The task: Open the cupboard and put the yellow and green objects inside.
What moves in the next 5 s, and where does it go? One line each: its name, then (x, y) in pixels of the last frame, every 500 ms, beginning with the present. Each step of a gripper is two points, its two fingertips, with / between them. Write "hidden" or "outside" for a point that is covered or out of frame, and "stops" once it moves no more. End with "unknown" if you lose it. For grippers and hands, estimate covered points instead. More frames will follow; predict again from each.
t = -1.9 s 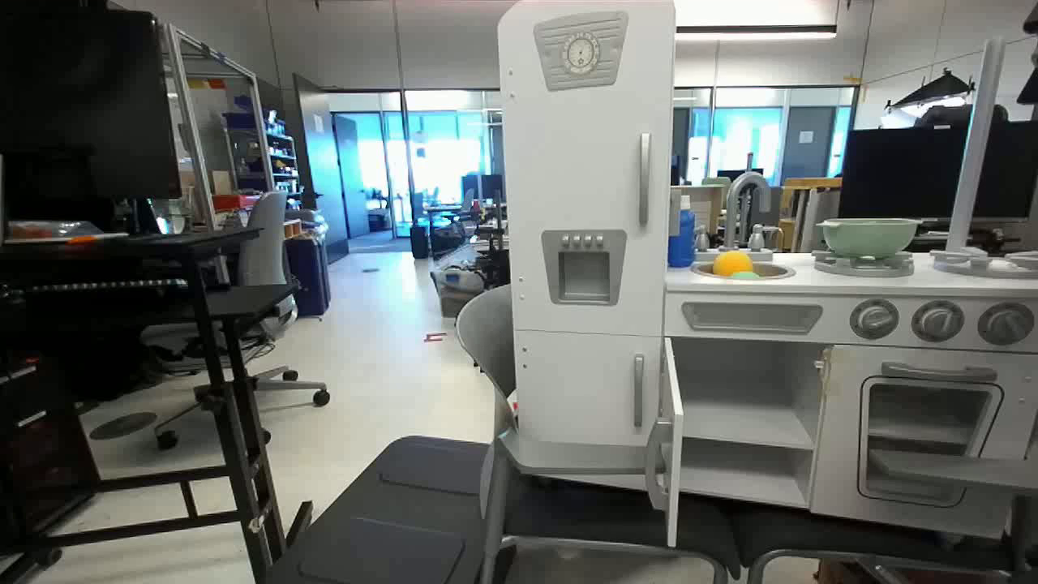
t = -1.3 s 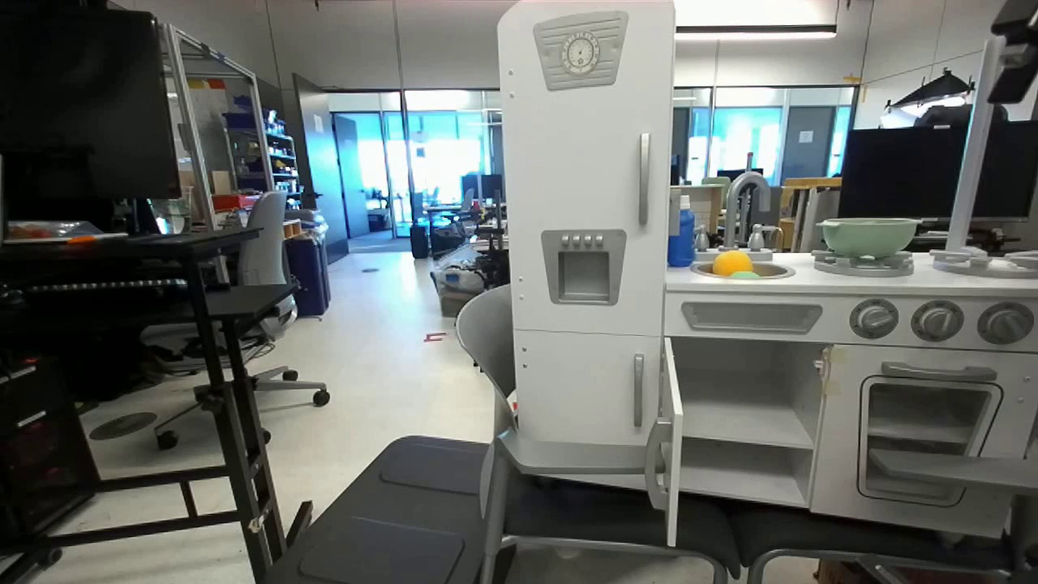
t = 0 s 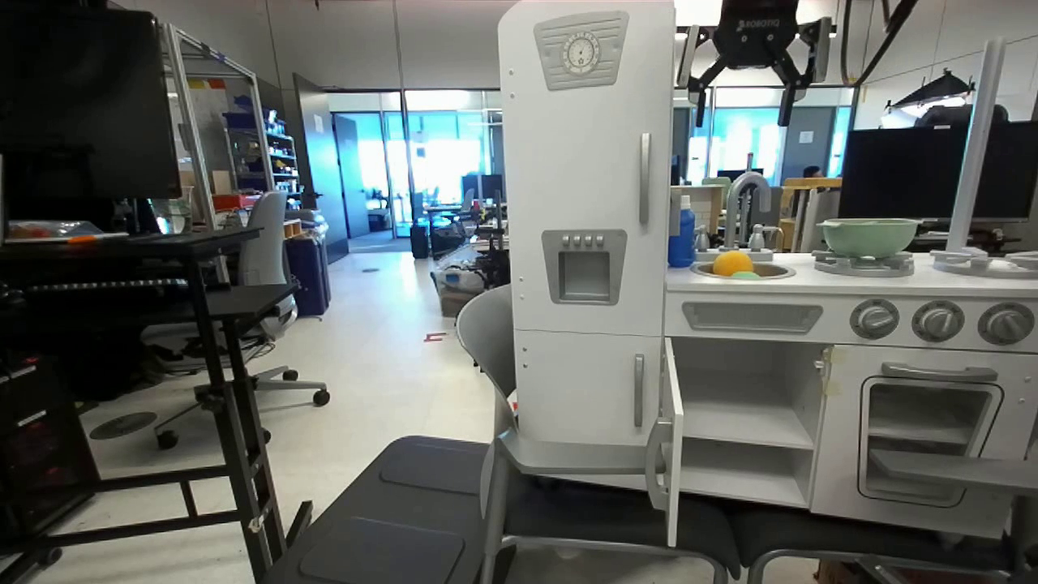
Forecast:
white toy fridge cupboard door: (587, 170) (587, 170) (587, 170) (587, 170) (587, 170) (587, 170) (587, 170) (586, 170) (578, 171) (566, 172) (539, 175)
gripper: (780, 127)/(703, 129) (735, 149)/(666, 156) (716, 135)/(648, 145) (711, 130)/(646, 143) (691, 148)/(628, 161) (683, 154)/(624, 166) (665, 165)/(640, 170) (651, 169)/(639, 171) (644, 170)/(632, 172) (624, 170)/(612, 172) (553, 183)/(509, 195)

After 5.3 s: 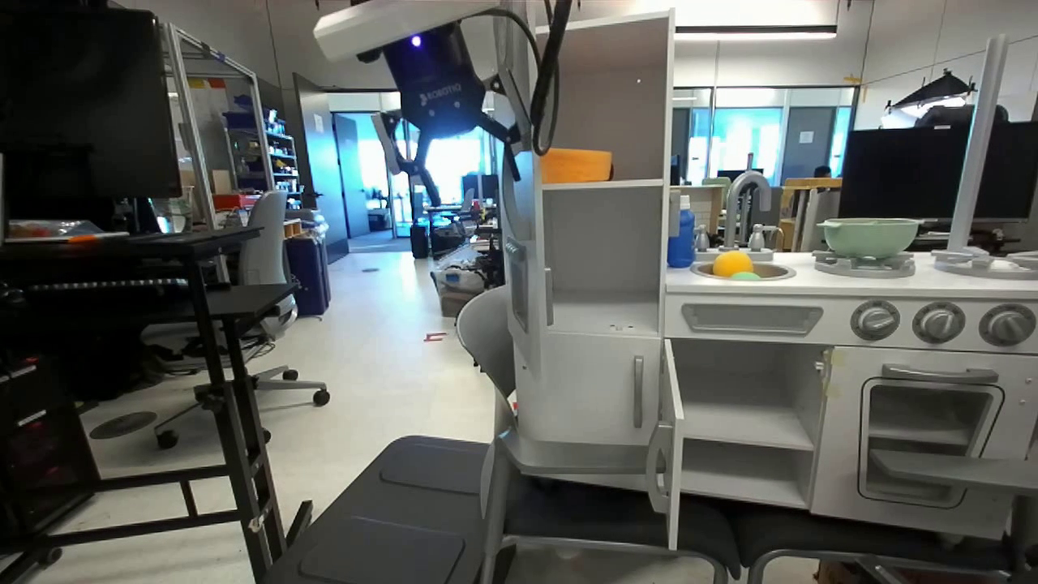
white toy fridge cupboard door: (521, 177) (509, 178) (498, 178) (468, 178) (439, 178) (437, 178) stops
gripper: (515, 179)/(444, 203) (480, 125)/(404, 150) (449, 7)/(374, 14) outside outside (729, 5)/(716, 5) (770, 17)/(776, 5) (791, 67)/(803, 59) (842, 66)/(860, 76) (982, 46)/(978, 70) outside

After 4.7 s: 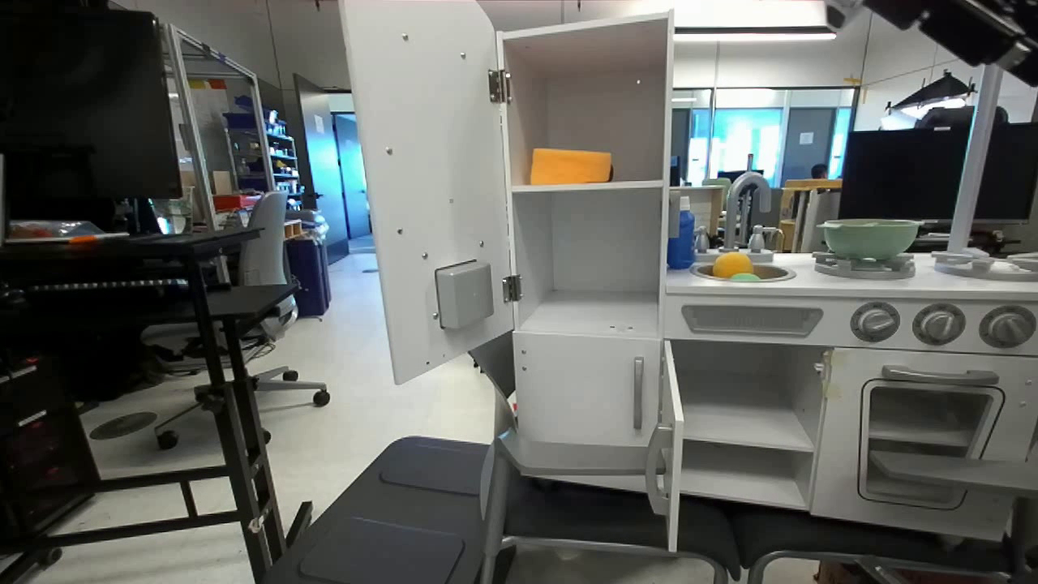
yellow soft ball: (733, 266) (733, 266) (733, 266) (733, 266) (733, 266) (733, 266) (733, 266) (733, 266) (734, 260) (736, 253) (736, 234)
gripper: outside outside/(1000, 138) (881, 177)/(816, 190) (808, 209)/(750, 217) (780, 234)/(727, 241) (769, 255)/(718, 262) (763, 256)/(713, 263) (766, 262)/(715, 270) (755, 267)/(723, 271) (745, 268)/(734, 270) (744, 232)/(734, 233)

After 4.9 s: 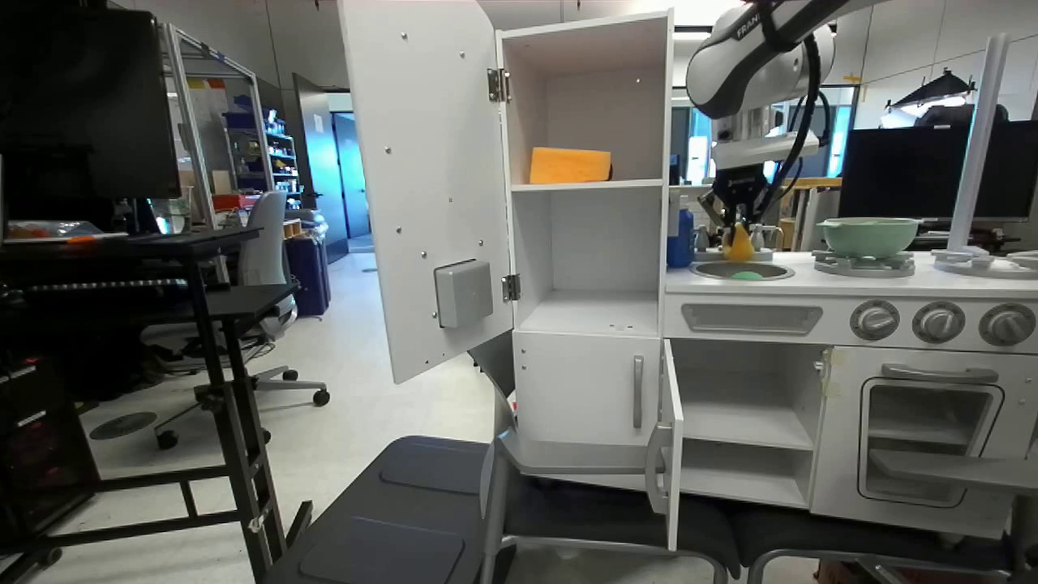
yellow soft ball: (738, 243) (741, 208) (772, 185) (715, 207) (661, 233) (635, 277) (619, 289) (626, 289) (636, 290) (640, 294) (641, 297)
gripper: (745, 244)/(735, 246) (742, 208)/(732, 210) (796, 177)/(787, 179) (765, 166)/(760, 169) (665, 232)/(658, 239) (635, 282)/(628, 290) (622, 282)/(615, 290) (623, 282)/(616, 290) (645, 279)/(632, 295) (645, 263)/(613, 299) (618, 255)/(584, 293)

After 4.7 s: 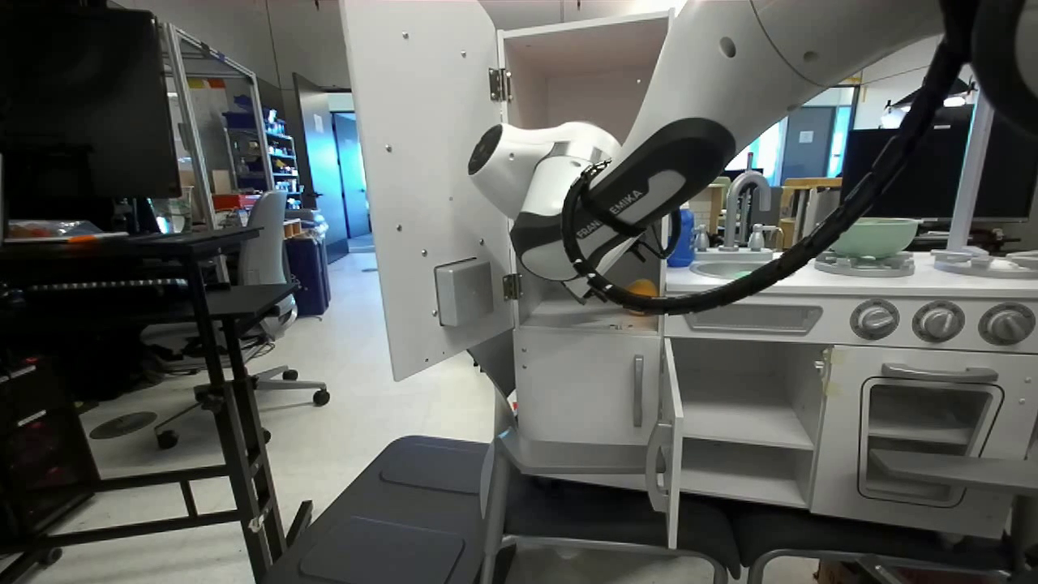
gripper: (640, 259)/(606, 295) (589, 241)/(555, 278) (594, 175)/(567, 211) (652, 127)/(641, 150) (714, 105)/(720, 116) (802, 97)/(802, 113) (910, 144)/(895, 165) (853, 179)/(839, 194) (786, 197)/(775, 211) (763, 241)/(755, 253) (744, 265)/(736, 277)

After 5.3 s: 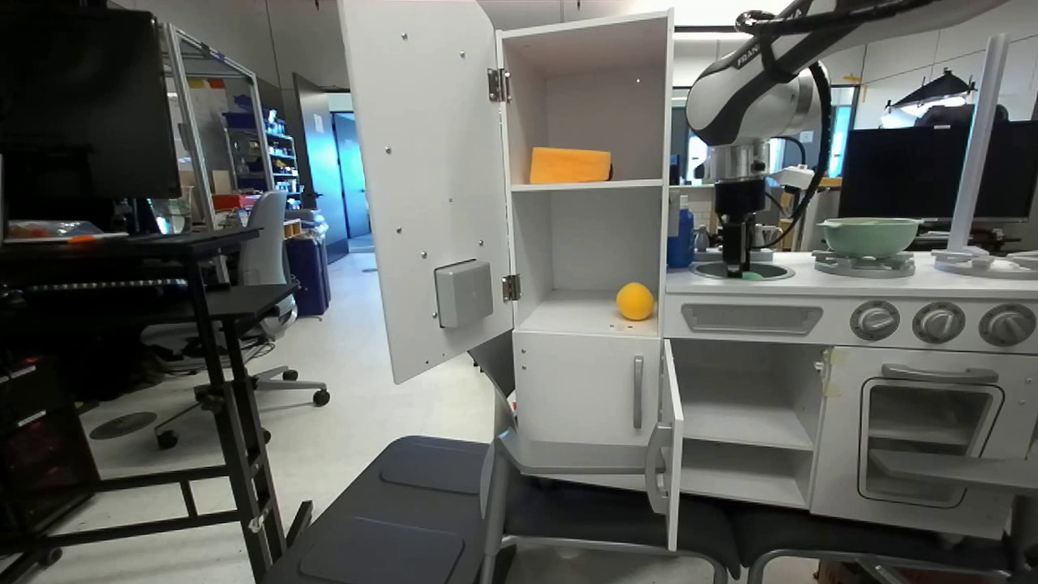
green soft ball: (746, 282) (746, 282) (747, 281) (743, 266) (736, 221) (754, 173) (781, 147) (779, 120) (784, 122) (746, 203) (673, 275)
gripper: (745, 273)/(737, 286) (756, 285)/(749, 298) (756, 289)/(752, 298) (753, 284)/(751, 289) (739, 222)/(737, 226) (763, 175)/(766, 178) (793, 151)/(800, 151) (782, 122)/(791, 125) (784, 124)/(799, 126) (751, 206)/(762, 216) (679, 278)/(677, 292)

